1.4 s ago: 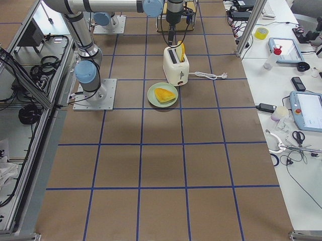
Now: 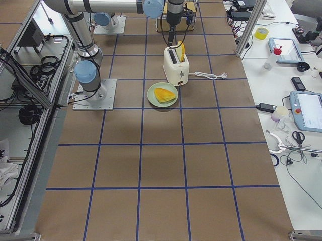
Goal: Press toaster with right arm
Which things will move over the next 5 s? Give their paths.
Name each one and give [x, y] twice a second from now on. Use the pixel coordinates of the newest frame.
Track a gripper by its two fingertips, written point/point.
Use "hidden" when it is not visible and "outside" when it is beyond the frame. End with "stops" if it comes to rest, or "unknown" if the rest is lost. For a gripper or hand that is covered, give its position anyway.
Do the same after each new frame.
robot's right gripper: [171, 35]/[170, 45] [171, 36]/[170, 46] [171, 36]/[170, 46] [172, 36]/[170, 46] [172, 36]/[171, 46] [176, 38]/[176, 48] [178, 51]/[178, 54] [182, 61]/[182, 61] [182, 68]/[182, 68] [180, 72]/[180, 72] [181, 74]/[181, 74]

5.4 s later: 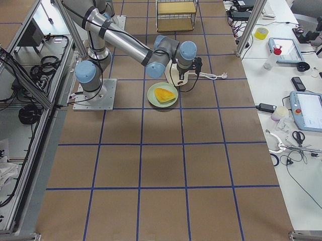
robot's right gripper: [180, 74]/[180, 74] [181, 76]/[181, 76] [182, 77]/[182, 77] [182, 78]/[182, 78] [181, 78]/[181, 78] [182, 77]/[182, 78] [180, 68]/[179, 79] [179, 54]/[177, 66] [177, 38]/[175, 49] [172, 34]/[170, 45] [170, 33]/[167, 43]

